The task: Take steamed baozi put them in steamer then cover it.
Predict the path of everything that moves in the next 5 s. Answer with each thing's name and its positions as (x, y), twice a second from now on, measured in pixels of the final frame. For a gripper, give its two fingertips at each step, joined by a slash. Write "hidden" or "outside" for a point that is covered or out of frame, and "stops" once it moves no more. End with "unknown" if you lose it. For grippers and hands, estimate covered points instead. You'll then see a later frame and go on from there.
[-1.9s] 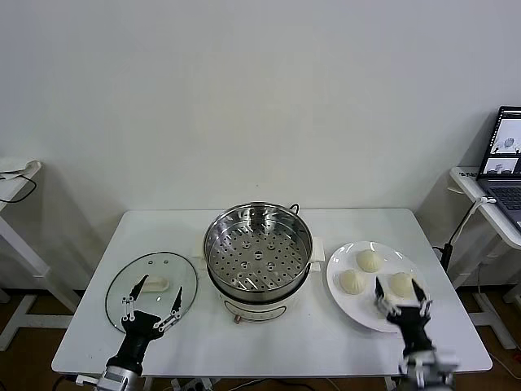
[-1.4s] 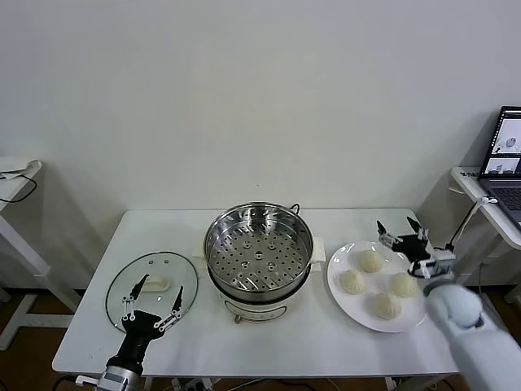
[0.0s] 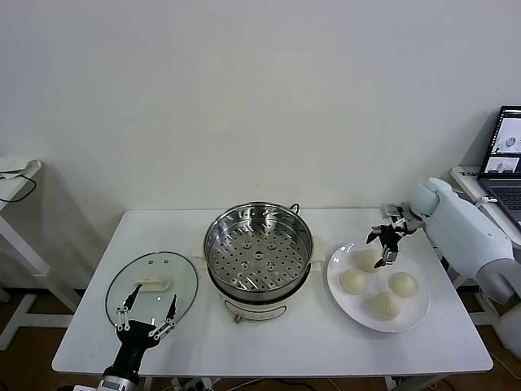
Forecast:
white baozi: (370, 261) (370, 261) (367, 260) (346, 225) (293, 202) (262, 216) (257, 231) stops
robot's right gripper: (373, 244)/(380, 268) (372, 248)/(379, 271) (371, 248)/(378, 267) (339, 201)/(353, 219) (272, 196)/(295, 206) (251, 216)/(274, 222) (251, 227)/(275, 231) (257, 217)/(285, 226) (333, 207)/(351, 231) (354, 255)/(364, 282) (353, 268)/(361, 294)

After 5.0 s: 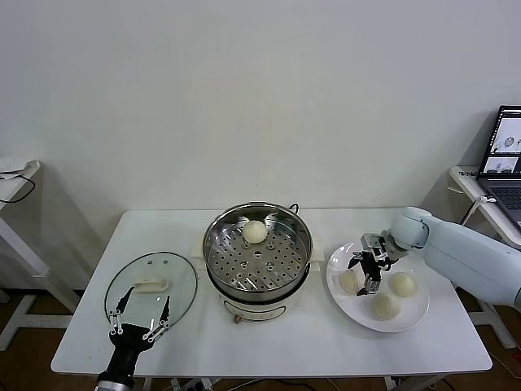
white baozi: (351, 281) (323, 259) (296, 237) (266, 224) (231, 246) (228, 255) stops
white baozi: (386, 305) (386, 305) (386, 305) (386, 305) (386, 305) (386, 305) (386, 305) (386, 305) (386, 305) (386, 305) (384, 292)
robot's right gripper: (353, 268)/(361, 294) (356, 263)/(362, 282) (321, 208)/(333, 228) (258, 217)/(271, 237) (231, 237)/(243, 256) (227, 241)/(243, 265) (282, 215)/(300, 241) (363, 247)/(380, 273) (381, 282)/(399, 310) (383, 290)/(398, 315) (383, 284)/(396, 306)

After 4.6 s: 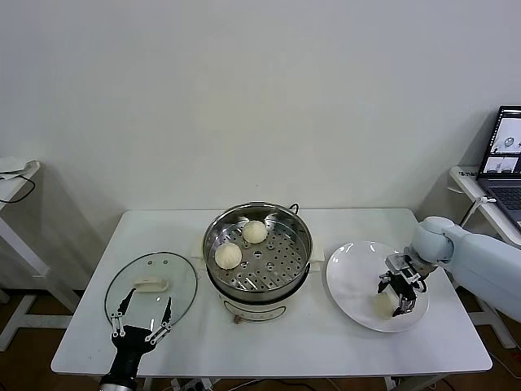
white baozi: (385, 305) (384, 288) (330, 217) (303, 237) (277, 258) (256, 275) stops
white baozi: hidden hidden (403, 284) (403, 284) (403, 284) (403, 284) (403, 284) (403, 284) (403, 284) (402, 283) (396, 263)
robot's left gripper: (132, 289)/(170, 298) (133, 286)/(171, 295) (138, 286)/(175, 295) (143, 285)/(180, 295) (139, 286)/(176, 295) (135, 286)/(173, 295) stops
robot's right gripper: (384, 292)/(397, 315) (379, 274)/(393, 295) (316, 206)/(338, 223) (266, 243)/(294, 248) (253, 269)/(279, 267) (246, 266)/(279, 264) (313, 205)/(339, 226) (392, 237)/(407, 263) (406, 264)/(417, 291) (405, 272)/(413, 294) (396, 251)/(404, 270)

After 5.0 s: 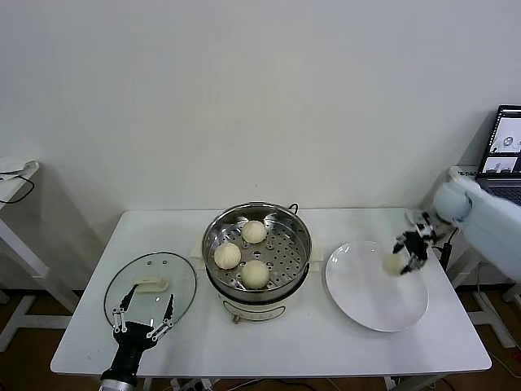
white baozi: (396, 263) (329, 229) (290, 226) (280, 241) (280, 246) stops
robot's left gripper: (135, 285)/(172, 295) (136, 284)/(173, 294) (134, 283)/(172, 293) (131, 283)/(169, 293) (129, 283)/(167, 292) (125, 279)/(163, 289) (117, 265)/(155, 277) (120, 259)/(147, 275) (138, 271)/(149, 290) (143, 272)/(149, 290) (144, 265)/(150, 283)
robot's right gripper: (396, 251)/(404, 270) (328, 203)/(339, 223) (288, 216)/(301, 234) (281, 231)/(294, 248) (280, 234)/(296, 256) (274, 225)/(290, 251) (274, 160)/(267, 192) (364, 163)/(334, 177) (413, 219)/(380, 219) (421, 239)/(387, 236) (417, 246)/(384, 243)

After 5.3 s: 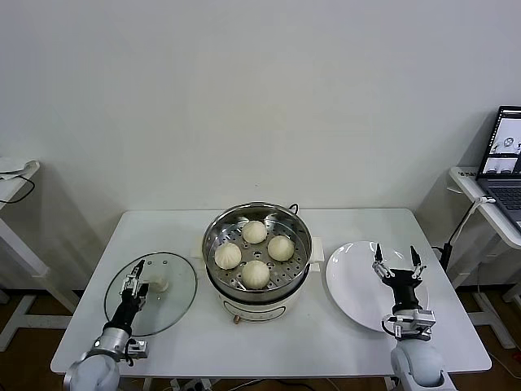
glass lid with white handle: (151, 293) (151, 293) (146, 288) (134, 256) (157, 210) (239, 220) (255, 243) (256, 248) stops
robot's left gripper: (144, 261)/(150, 279) (147, 261)/(150, 274) (149, 267)/(150, 269) (124, 230)/(125, 232) (148, 174)/(150, 177) (229, 184)/(231, 187) (253, 205)/(254, 209) (256, 212)/(256, 215) (260, 211)/(260, 215) (260, 213)/(260, 217) (259, 215)/(259, 219)

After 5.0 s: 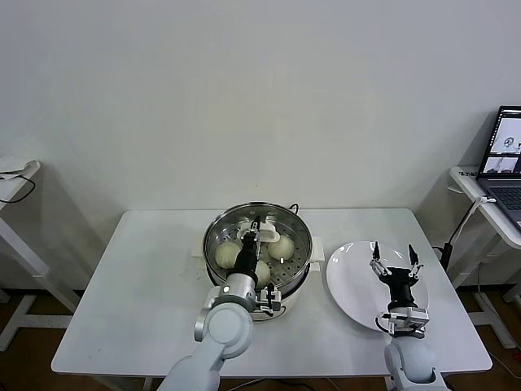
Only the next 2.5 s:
robot's left gripper: (259, 215)/(259, 219) (258, 215)/(258, 224) (251, 213)/(254, 236) (226, 214)/(245, 240) (159, 217)/(194, 231) (143, 233)/(178, 241)
robot's right gripper: (413, 246)/(380, 242) (411, 246)/(378, 242) (407, 243)/(374, 240) (406, 245)/(374, 243) (404, 255)/(372, 251) (399, 259)/(367, 255)

